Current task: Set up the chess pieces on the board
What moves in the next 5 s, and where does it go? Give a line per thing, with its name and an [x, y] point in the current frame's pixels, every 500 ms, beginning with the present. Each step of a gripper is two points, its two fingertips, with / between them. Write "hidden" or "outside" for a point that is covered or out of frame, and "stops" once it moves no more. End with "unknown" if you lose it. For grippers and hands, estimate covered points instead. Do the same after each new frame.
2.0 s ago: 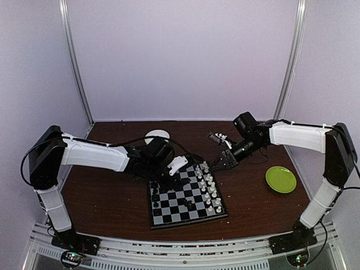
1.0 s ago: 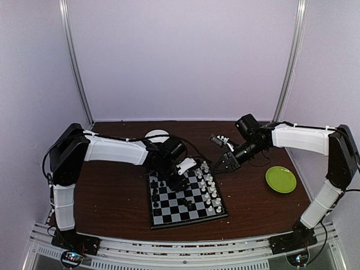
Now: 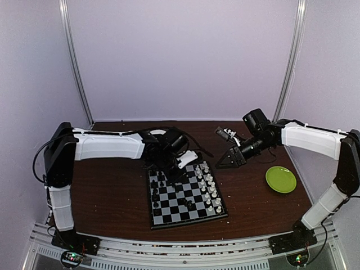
black chess piece: [185, 178] [189, 169] [191, 166] [196, 162] [202, 156] hidden hidden [158, 218] stops
left gripper: [183, 179]/[187, 177] [187, 172]/[189, 169] [188, 169]/[191, 166] [184, 169]/[186, 166] [178, 169]/[181, 166] [170, 164]/[173, 160] [166, 160]/[169, 157] [166, 162]/[169, 160] stops
right gripper: [215, 165]/[217, 168] [201, 164]/[203, 166] [192, 164]/[194, 165] [196, 160]/[198, 161] [202, 154]/[203, 156] [181, 187]/[183, 190] [160, 214]/[161, 217] [156, 217]/[158, 220] [156, 217]/[158, 221] [155, 216]/[157, 221] [155, 212]/[158, 217]

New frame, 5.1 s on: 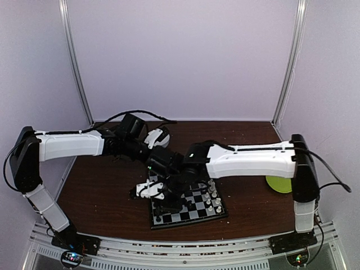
left gripper: [164, 164]/[168, 160] [168, 184]/[173, 180] [170, 194]/[177, 190] [172, 203]/[178, 199] [174, 204]/[180, 200] [178, 200]/[183, 195] [173, 188]/[178, 185] [175, 188]/[180, 184] [176, 189]/[181, 186] stops
right gripper: [155, 210]/[158, 215] [207, 189]/[210, 194] [222, 175]/[227, 178] [223, 175]/[228, 177] [222, 176]/[227, 178] [222, 177]/[227, 178] stops

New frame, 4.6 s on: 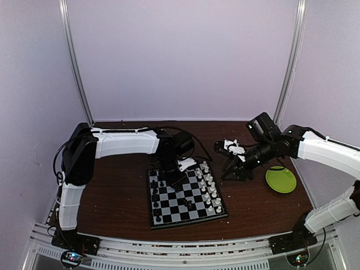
left gripper: [177, 190]/[182, 186] [176, 191]/[182, 187] [173, 187]/[178, 184] [168, 179]/[172, 177] [164, 183]/[169, 180] [161, 187]/[166, 184] [161, 191]/[166, 188] [161, 191]/[166, 188] [168, 183]/[173, 180] [171, 185]/[175, 183] [168, 188]/[173, 186]

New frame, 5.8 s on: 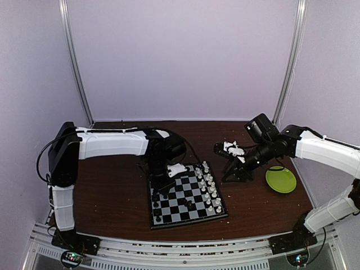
black pawn: [177, 188] [177, 188] [177, 188] [177, 188] [176, 188] [174, 188] [170, 194] [166, 200] [164, 203] stops
left gripper: [163, 195]/[167, 192] [162, 196]/[166, 193] [167, 187]/[173, 185] [173, 187]/[178, 185] [175, 188]/[179, 186] [172, 188]/[176, 186] [168, 194]/[173, 192] [165, 200]/[169, 198] [163, 203]/[168, 200] [158, 168]/[164, 164] [145, 138]/[150, 133]
right gripper: [221, 180]/[226, 182] [221, 180]/[226, 182] [221, 180]/[226, 182] [221, 180]/[226, 182] [222, 180]/[226, 182] [222, 180]/[226, 182] [222, 180]/[226, 182] [222, 180]/[226, 182] [222, 180]/[226, 182] [211, 184]/[215, 187] [195, 190]/[198, 195]

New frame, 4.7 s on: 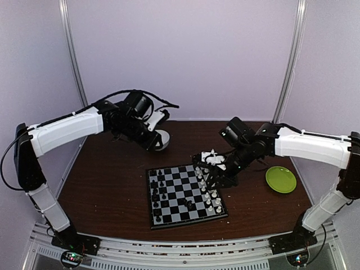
black pawn: [185, 202] [185, 202] [185, 202] [185, 202] [182, 202] [168, 204] [166, 210] stops
left gripper: [155, 151]/[162, 146] [136, 126]/[139, 122] [135, 119]/[138, 115] stops
right gripper: [206, 186]/[209, 190] [185, 194]/[187, 198] [185, 202]/[186, 207] [184, 202]/[186, 206] [180, 201]/[182, 204] [166, 201]/[168, 204] [164, 207]/[166, 210] [164, 207]/[166, 210] [163, 207]/[166, 211] [170, 203]/[173, 207] [179, 197]/[182, 202]

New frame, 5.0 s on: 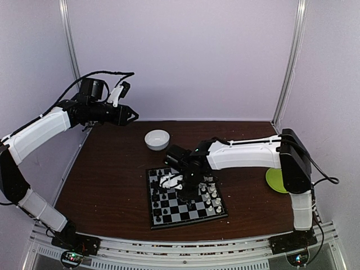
left gripper: [136, 119]/[139, 116] [136, 119]/[139, 116] [137, 120]/[139, 117] [137, 120]/[140, 117] [138, 121]/[140, 118] [138, 121]/[141, 118] [139, 121]/[141, 119] [143, 131]/[146, 128] [151, 149]/[156, 145] [159, 167]/[165, 162] [167, 185]/[175, 180]
right gripper: [179, 197]/[182, 202] [179, 202]/[182, 206] [181, 204]/[184, 208] [179, 203]/[182, 207] [175, 200]/[178, 204] [178, 200]/[182, 203] [183, 200]/[187, 203] [190, 196]/[194, 199] [198, 189]/[202, 192] [206, 182]/[210, 184] [214, 175]/[218, 177]

